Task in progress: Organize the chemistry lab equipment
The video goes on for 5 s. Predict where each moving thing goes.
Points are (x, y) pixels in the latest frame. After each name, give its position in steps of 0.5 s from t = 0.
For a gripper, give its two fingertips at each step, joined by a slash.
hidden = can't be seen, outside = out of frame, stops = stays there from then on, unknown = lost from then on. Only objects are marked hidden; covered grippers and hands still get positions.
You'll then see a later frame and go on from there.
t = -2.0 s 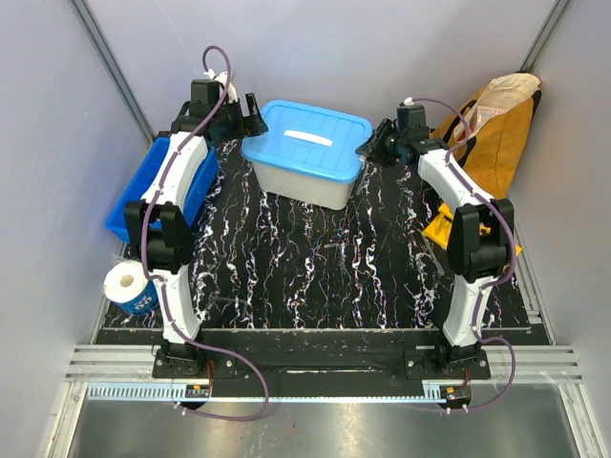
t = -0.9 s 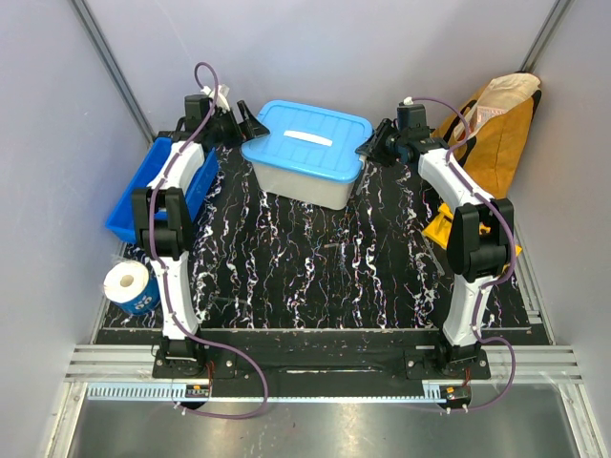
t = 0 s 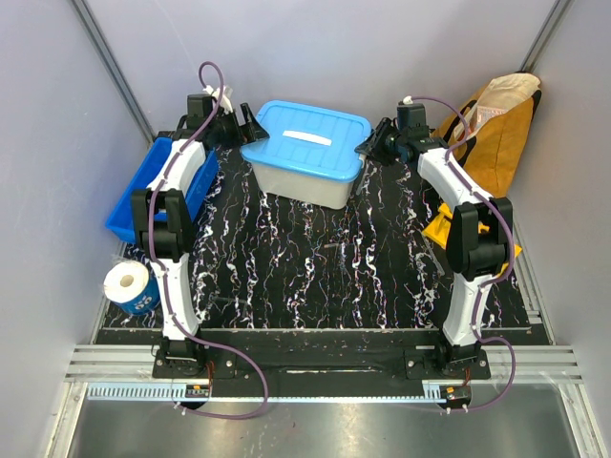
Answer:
robot's left gripper: (246, 142)/(266, 135) (243, 138)/(262, 132) (239, 133)/(258, 125) (241, 141)/(258, 132) (248, 140)/(259, 133) (247, 132)/(258, 130) (251, 128)/(260, 129) (252, 127)/(260, 128) (248, 126)/(272, 128) (237, 133)/(262, 133) (244, 227)/(266, 228)
robot's right gripper: (359, 152)/(366, 156) (359, 151)/(366, 156) (360, 151)/(366, 156) (360, 150)/(367, 155) (359, 149)/(366, 154) (360, 148)/(366, 153) (360, 147)/(367, 152) (360, 146)/(367, 151) (358, 142)/(369, 150) (365, 135)/(381, 145) (362, 206)/(373, 209)

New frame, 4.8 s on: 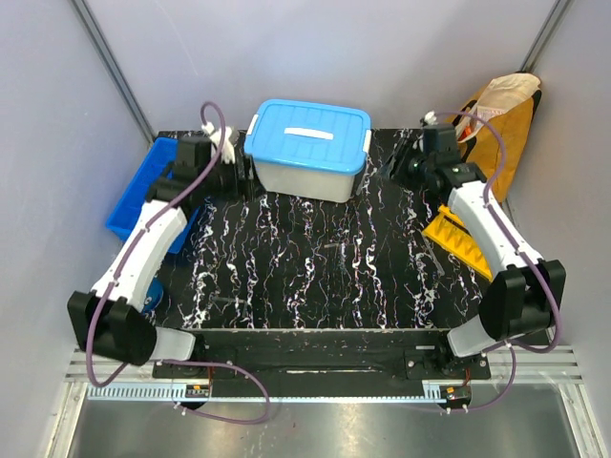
small clear test tube: (229, 301) (229, 301) (229, 301) (229, 301) (229, 301) (229, 301) (229, 301) (225, 289) (200, 248) (172, 211) (168, 204)
robot's left gripper: (242, 191)/(265, 192) (227, 245)/(251, 240) (215, 278)/(236, 264) (221, 303)/(228, 291) (227, 300)/(232, 291) (233, 302)/(236, 296) (236, 301)/(236, 301) (230, 290)/(230, 290) (205, 238)/(205, 237) (162, 202)/(162, 202) (161, 196)/(162, 196)
robot's right gripper: (377, 175)/(390, 181) (345, 240)/(354, 240) (350, 251)/(358, 252) (346, 245)/(354, 245) (346, 242)/(354, 242) (347, 240)/(355, 241) (345, 241)/(359, 242) (341, 236)/(368, 238) (343, 237)/(370, 240) (344, 233)/(371, 236) (344, 228)/(372, 229)

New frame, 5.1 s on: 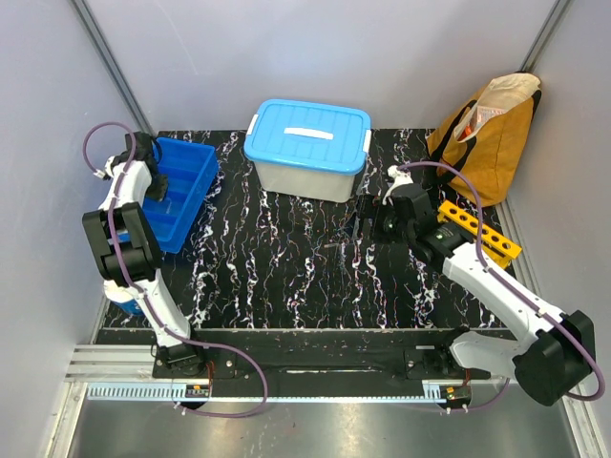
small clear test tube: (332, 245) (332, 245) (332, 245) (332, 245) (332, 245) (332, 245) (330, 246) (315, 249) (304, 249) stops
robot's left gripper: (162, 198)/(162, 198) (168, 204)/(169, 201) (164, 197)/(170, 186) (221, 206)/(235, 198) (234, 237)/(249, 233) (235, 237)/(250, 233) (242, 245)/(256, 240) (274, 250)/(288, 245) (292, 247)/(301, 243) (293, 245)/(302, 241) (290, 238)/(300, 235)
robot's right gripper: (344, 228)/(372, 230) (350, 226)/(379, 228) (357, 236)/(383, 237) (346, 256)/(356, 257) (341, 261)/(348, 261) (342, 264)/(345, 264) (337, 265)/(337, 265) (317, 261)/(317, 261) (305, 255)/(305, 255) (304, 254)/(304, 254) (304, 250)/(304, 250)

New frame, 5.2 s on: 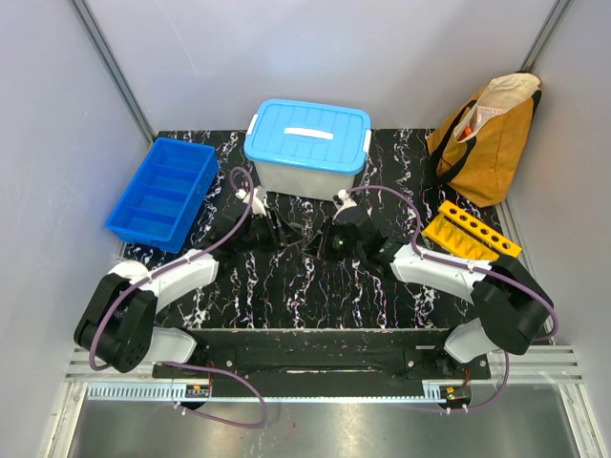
small clear test tube: (302, 245) (302, 244) (286, 225) (245, 206) (193, 203) (159, 201) (157, 202) (157, 202) hidden (157, 202) (157, 202)
robot's left gripper: (293, 240)/(303, 237) (300, 240)/(304, 239) (301, 232)/(302, 232) (202, 176)/(202, 175) (157, 184)/(157, 183) (158, 199)/(158, 197) (155, 197)/(158, 187) (202, 170)/(212, 162) (256, 233)/(272, 235) (247, 241)/(271, 249) (236, 242)/(264, 247)
robot's right gripper: (304, 251)/(304, 251) (304, 253)/(304, 253) (299, 252)/(309, 253) (305, 241)/(330, 242) (310, 242)/(337, 241) (320, 238)/(349, 237) (331, 234)/(362, 235) (352, 236)/(385, 238) (396, 226)/(426, 234) (424, 222)/(439, 220) (426, 249)/(434, 247)

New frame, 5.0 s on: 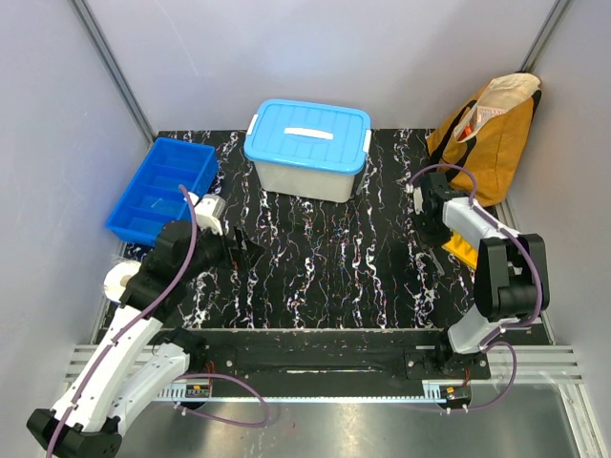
long clear plastic pipette: (432, 255) (432, 255) (432, 255) (421, 252) (362, 243) (299, 235) (284, 232) (280, 240) (277, 243) (217, 215) (157, 209)
robot's left gripper: (236, 242)/(264, 247) (227, 241)/(257, 245) (214, 242)/(246, 242) (212, 241)/(242, 241) (222, 242)/(249, 242) (260, 240)/(277, 238) (276, 237)/(288, 235) (272, 230)/(282, 228) (276, 230)/(276, 230) (200, 194)/(200, 194) (143, 204)/(143, 204)
robot's right gripper: (426, 249)/(434, 247) (430, 255)/(436, 252) (430, 259)/(436, 257) (425, 257)/(425, 257) (366, 246)/(366, 246) (296, 244)/(296, 244) (286, 240)/(286, 240) (282, 247)/(282, 247) (281, 248)/(282, 247) (291, 240)/(311, 233) (305, 251)/(328, 249)

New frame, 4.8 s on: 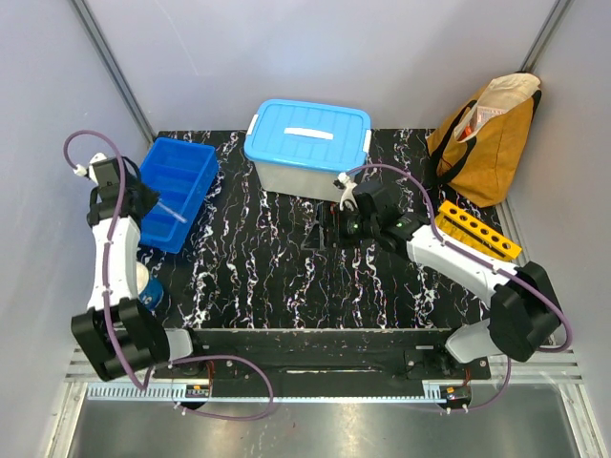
long clear plastic pipette: (160, 205) (149, 216) (146, 219) (147, 218) (147, 218) (147, 218) (147, 218) (147, 218) (146, 219) stops
robot's left gripper: (152, 198)/(152, 198) (137, 209)/(137, 209) (133, 215)/(137, 209) (133, 202)/(147, 183) (170, 218)/(191, 201) (135, 190)/(147, 181) (135, 205)/(143, 201) (132, 208)/(140, 203) (132, 214)/(136, 211) stops
robot's right gripper: (303, 246)/(326, 245) (316, 244)/(339, 242) (320, 243)/(343, 241) (334, 238)/(361, 237) (346, 231)/(375, 233) (341, 229)/(367, 230) (335, 226)/(360, 226) stops

